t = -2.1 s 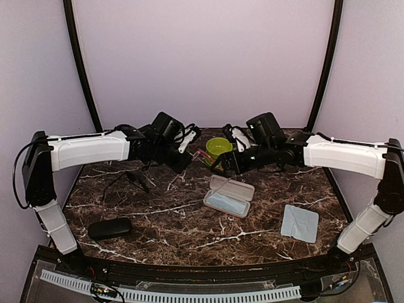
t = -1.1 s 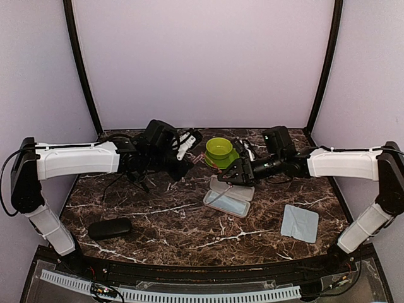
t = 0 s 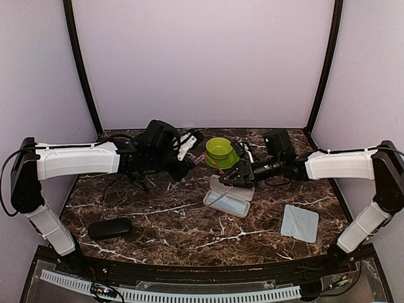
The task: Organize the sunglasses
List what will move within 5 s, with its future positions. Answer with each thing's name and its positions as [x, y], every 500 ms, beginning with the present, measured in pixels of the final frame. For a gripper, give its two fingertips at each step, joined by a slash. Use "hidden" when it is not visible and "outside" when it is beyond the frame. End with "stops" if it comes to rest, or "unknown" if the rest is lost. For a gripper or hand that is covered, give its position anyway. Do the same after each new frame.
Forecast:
pink sunglasses: [212, 170] [213, 169] [217, 169] [218, 168] [218, 167] [219, 167] [220, 166] [221, 166] [221, 168] stops
robot's left gripper: [194, 166]/[194, 166] [193, 167]/[194, 168] [196, 169]/[197, 170] [196, 170]/[197, 170] [196, 170]/[197, 170] [196, 170]/[197, 170] [198, 174]/[199, 175] [199, 175]/[200, 176] [200, 177]/[201, 177] stops
robot's right gripper: [220, 180]/[225, 183] [227, 186]/[236, 189] [229, 192]/[236, 193] [225, 191]/[229, 192] [225, 188]/[228, 189] [226, 184]/[229, 185] [228, 176]/[231, 178] [230, 172]/[234, 174] [232, 170]/[238, 174] [231, 174]/[240, 180] [223, 188]/[231, 191]

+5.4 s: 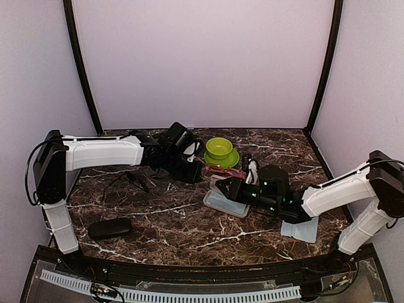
robot's right gripper: [216, 183]/[221, 185] [219, 181]/[223, 182] [223, 177]/[226, 179] [222, 178]/[227, 180] [238, 171]/[252, 172] [234, 175]/[250, 182] [233, 174]/[242, 185] [230, 171]/[237, 183] [230, 174]/[234, 182] [230, 177]/[234, 185] [230, 177]/[234, 184]

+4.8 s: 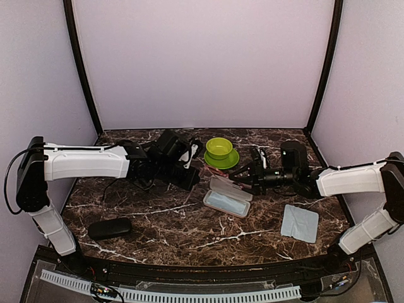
pink sunglasses: [220, 178] [220, 179] [221, 180] [222, 181] [222, 178] [223, 176] [225, 176] [226, 177] [226, 179] [226, 181] [231, 181]
robot's left gripper: [197, 180]/[198, 180] [194, 178]/[202, 181] [186, 176]/[199, 179] [183, 184]/[187, 184] [195, 193]/[197, 194] [206, 194]/[208, 195] [214, 193]/[217, 193] [219, 190]/[224, 191] [220, 190]/[227, 191] [207, 198]/[217, 202] [197, 180]/[206, 184]
robot's right gripper: [230, 177]/[234, 184] [230, 178]/[234, 185] [232, 180]/[236, 186] [231, 180]/[236, 186] [231, 177]/[235, 183] [231, 176]/[235, 182] [231, 177]/[235, 183] [230, 178]/[233, 185] [230, 180]/[234, 186] [230, 183]/[236, 186] [242, 183]/[247, 179]

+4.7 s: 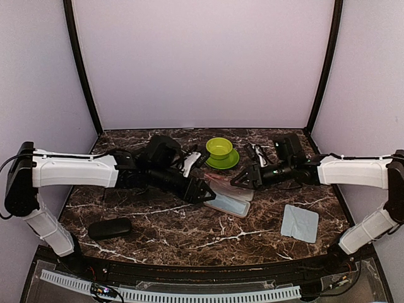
pink sunglasses: [226, 182] [234, 181] [229, 191] [226, 194] [225, 195] stops
robot's left gripper: [206, 192]/[215, 197] [192, 176]/[201, 179] [190, 171]/[199, 173] [191, 172]/[200, 174] [192, 173]/[201, 175] [194, 175]/[202, 177] [194, 175]/[203, 177] stops
robot's right gripper: [232, 183]/[238, 185] [243, 185]/[249, 179] [237, 198]/[242, 189] [234, 202]/[239, 192] [234, 203]/[239, 194] [233, 205]/[237, 195] [232, 204]/[237, 194] [231, 205]/[236, 195] [231, 205]/[237, 196] [232, 205]/[237, 195] [233, 208]/[239, 197]

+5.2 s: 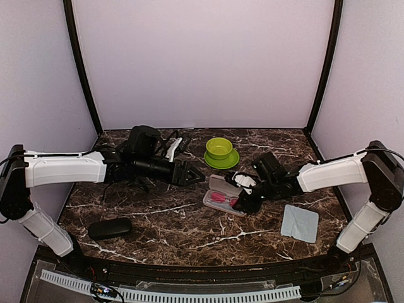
robot's left gripper: [196, 178]/[204, 179] [194, 178]/[204, 179] [201, 169]/[211, 169] [212, 170]/[221, 170] [200, 180]/[210, 181] [200, 196]/[211, 202] [199, 199]/[212, 204] [200, 201]/[213, 206] [201, 201]/[214, 206] stops
robot's right gripper: [233, 208]/[240, 197] [234, 189]/[244, 176] [246, 180]/[259, 175] [243, 182]/[254, 182] [240, 181]/[253, 181] [236, 182]/[247, 180] [236, 182]/[247, 181] [236, 182]/[246, 181] [236, 182]/[245, 181] [236, 183]/[244, 181] [236, 185]/[242, 184]

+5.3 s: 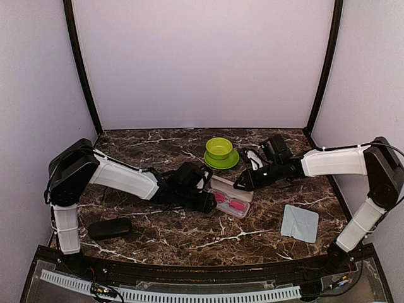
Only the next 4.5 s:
pink sunglasses: [228, 201] [226, 202] [223, 204] [219, 205] stops
pale pink glasses case: [229, 197] [227, 198] [226, 200] [223, 202] stops
robot's left gripper: [203, 201]/[216, 205] [202, 202]/[215, 206] [201, 202]/[214, 206] [200, 204]/[213, 208] [197, 206]/[211, 211] [199, 209]/[211, 213] [197, 201]/[211, 204] [190, 183]/[198, 185] [196, 193]/[200, 195] [197, 196]/[199, 198]
robot's right gripper: [234, 187]/[240, 185] [230, 190]/[236, 188] [226, 195]/[232, 193] [226, 199]/[232, 196] [225, 197]/[231, 194] [226, 193]/[230, 190] stops

